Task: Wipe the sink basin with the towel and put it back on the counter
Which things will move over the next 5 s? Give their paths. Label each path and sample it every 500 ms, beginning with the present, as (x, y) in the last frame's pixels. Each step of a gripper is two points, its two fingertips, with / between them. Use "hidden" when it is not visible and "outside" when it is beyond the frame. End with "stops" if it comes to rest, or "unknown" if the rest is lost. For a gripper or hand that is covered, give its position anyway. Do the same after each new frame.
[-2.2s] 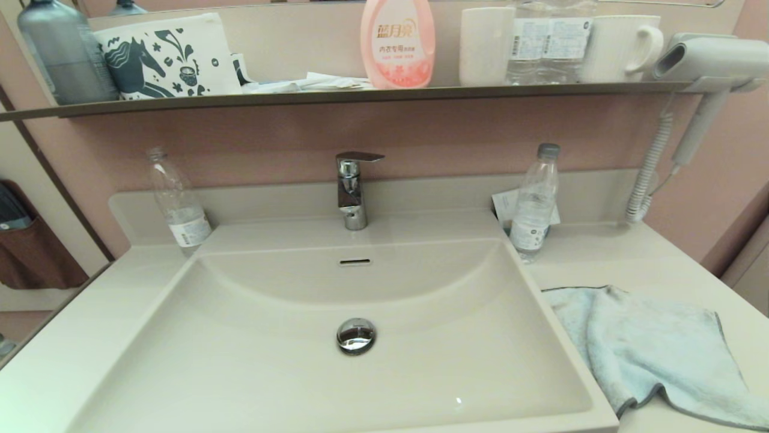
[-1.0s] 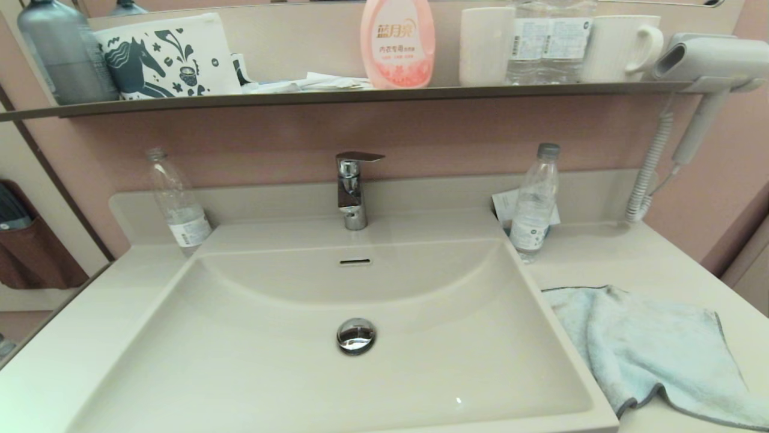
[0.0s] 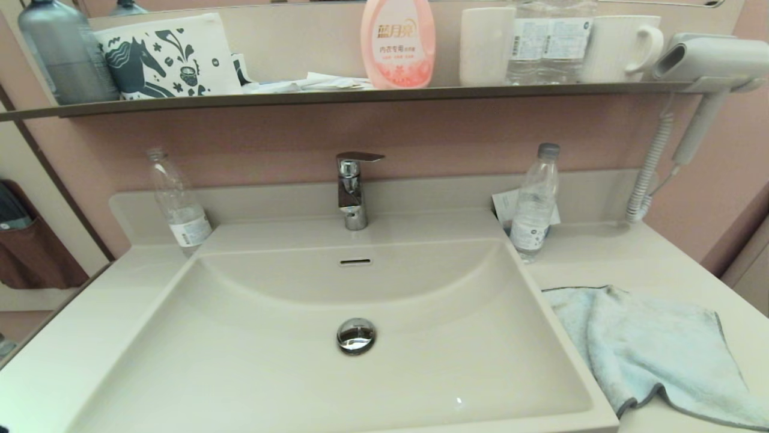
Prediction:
robot's left gripper: (2, 426)/(3, 427) (122, 249)/(123, 249) (295, 185)/(296, 185) (365, 193)/(366, 193) (377, 175)/(378, 175) (374, 160)/(375, 160) (368, 142)/(369, 143) (350, 171)/(351, 171) (338, 136)/(339, 136) (361, 116)/(362, 116) (388, 149)/(389, 149)

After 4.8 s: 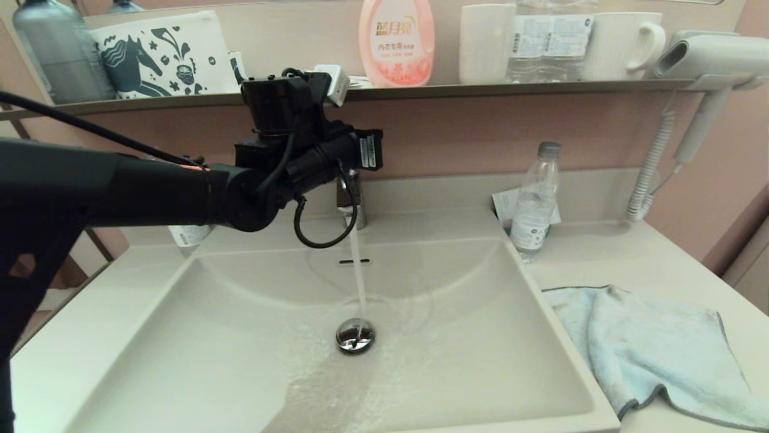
robot's left gripper: (383, 135)/(384, 135) (386, 160)/(387, 160) (339, 166)/(340, 166) (165, 220)/(166, 221) outside outside outside stops

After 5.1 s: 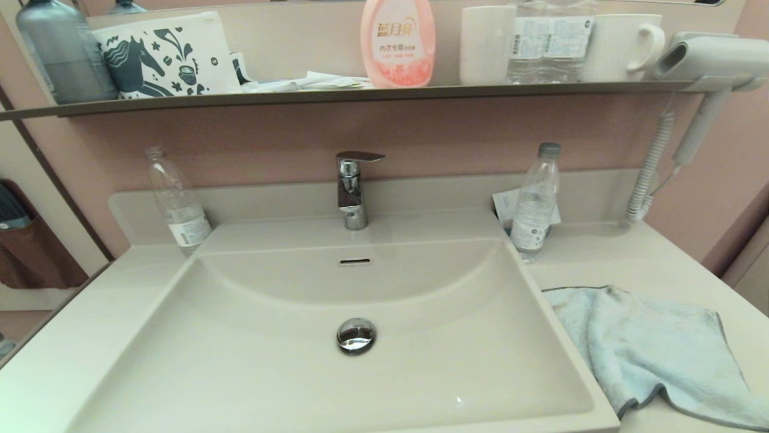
light blue towel: (655, 350) (655, 350) (655, 350) (655, 350) (656, 350) (657, 352) (660, 352) (659, 345) (646, 321) (559, 282) (488, 341)
robot's right gripper: outside (720, 339)/(721, 339) (648, 324)/(693, 331) (610, 315)/(675, 322) (590, 310)/(660, 321) (607, 329)/(683, 341) (628, 344)/(675, 352) (652, 354)/(654, 354) (649, 286)/(651, 286) (567, 227)/(569, 228) (467, 284)/(469, 284)

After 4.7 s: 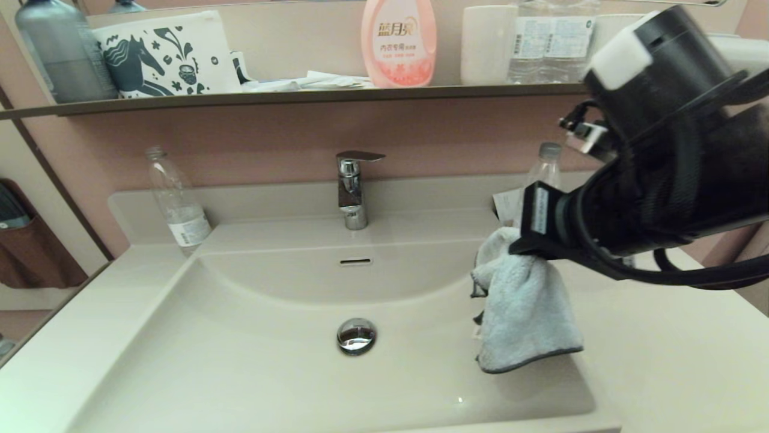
light blue towel: (524, 302) (461, 372) (454, 387) (391, 383) (328, 380) (301, 357) (327, 324) (381, 313) (437, 343) (396, 383) (344, 374)
robot's right gripper: (517, 249)/(519, 250) (464, 326)/(466, 326) (464, 373)/(465, 373) (405, 392)/(406, 392) (331, 380)/(333, 379) (321, 339)/(322, 339) (353, 304)/(354, 304) (419, 303)/(420, 303) (486, 341)/(488, 340) (443, 398)/(444, 397) (344, 386)/(346, 385)

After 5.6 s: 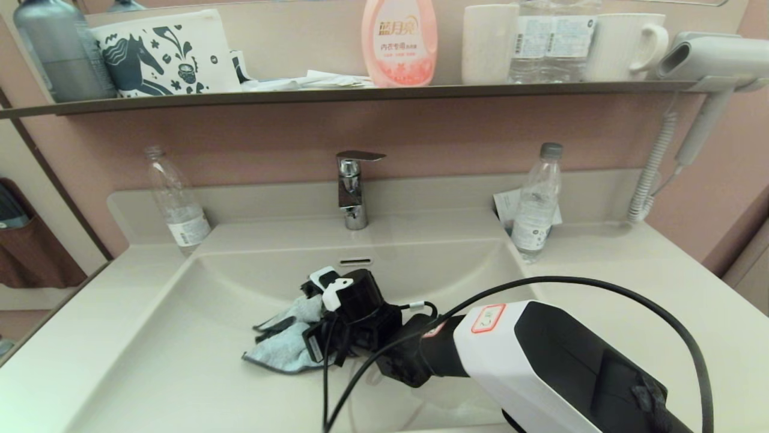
light blue towel: (296, 336) (300, 324) (300, 313) (314, 316) (360, 316) (409, 322) (462, 340) (514, 357) (530, 364) (513, 362) (497, 359)
robot's right gripper: (324, 317)/(325, 317) (316, 291)/(317, 291) (314, 271)/(315, 270) (343, 288)/(344, 288) (387, 282)/(389, 282) (467, 275)/(468, 275) (563, 273)/(565, 272) (575, 302)/(577, 301) (570, 366)/(572, 364) (562, 360)/(564, 358) (542, 335)/(543, 334)

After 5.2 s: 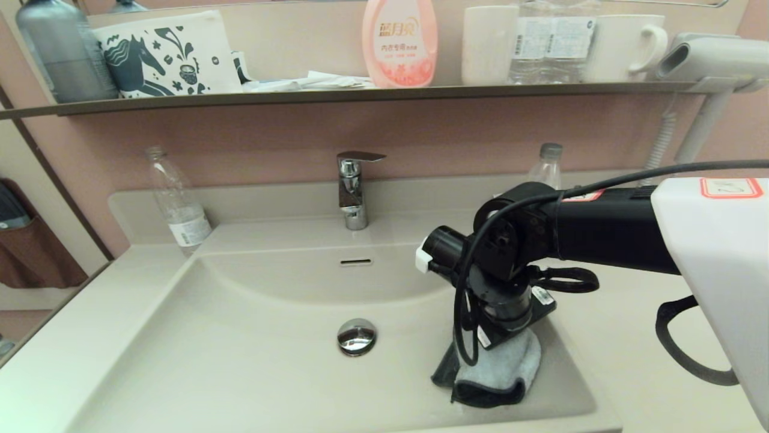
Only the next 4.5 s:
light blue towel: (490, 358) (486, 322) (492, 284) (585, 248) (708, 253) (690, 301) (696, 316) (702, 331) (706, 342) (706, 342)
robot's right gripper: (523, 320)/(524, 319) (509, 269)/(510, 268) (524, 247)/(526, 247) (627, 195)/(629, 194) (743, 200)/(746, 199) (723, 263)/(726, 263) (719, 279)/(768, 274) (749, 268)/outside outside outside

